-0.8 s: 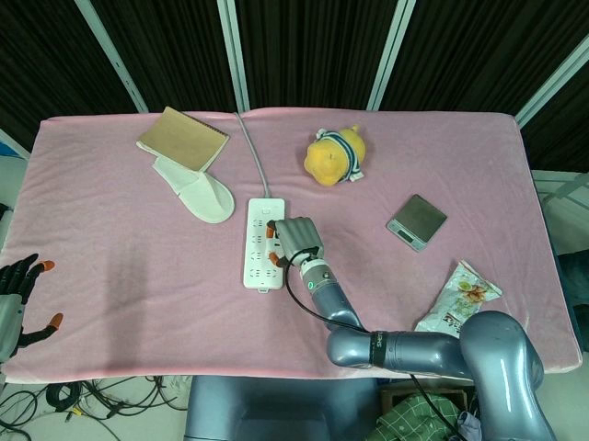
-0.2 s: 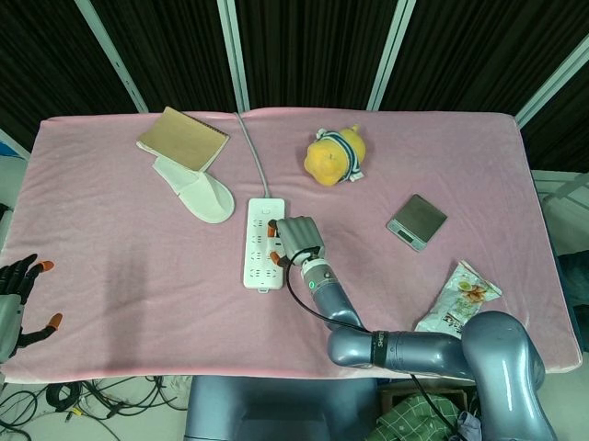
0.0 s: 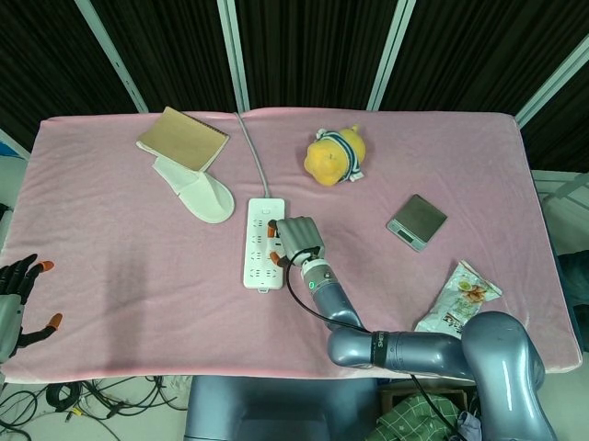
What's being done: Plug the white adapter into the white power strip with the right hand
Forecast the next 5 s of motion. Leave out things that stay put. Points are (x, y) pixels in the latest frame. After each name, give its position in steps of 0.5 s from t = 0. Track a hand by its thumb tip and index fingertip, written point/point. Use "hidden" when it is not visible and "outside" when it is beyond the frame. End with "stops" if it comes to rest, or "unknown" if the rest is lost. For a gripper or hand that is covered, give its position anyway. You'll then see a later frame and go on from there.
right robot hand: (272, 253)/(271, 236) (271, 256)/(269, 240) (271, 256)/(269, 241) (268, 258)/(266, 242) stops

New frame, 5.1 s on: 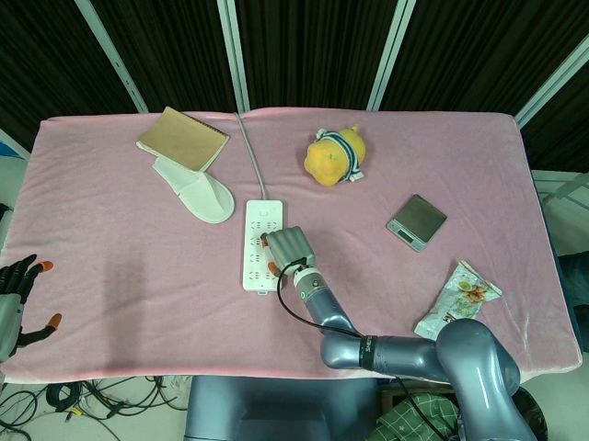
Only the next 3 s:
right robot hand: (270, 263)/(266, 246) (271, 264)/(268, 247) (275, 269)/(270, 245) (280, 266)/(274, 240) (294, 251)/(287, 220) (396, 255)/(391, 204) (483, 316)/(489, 262)

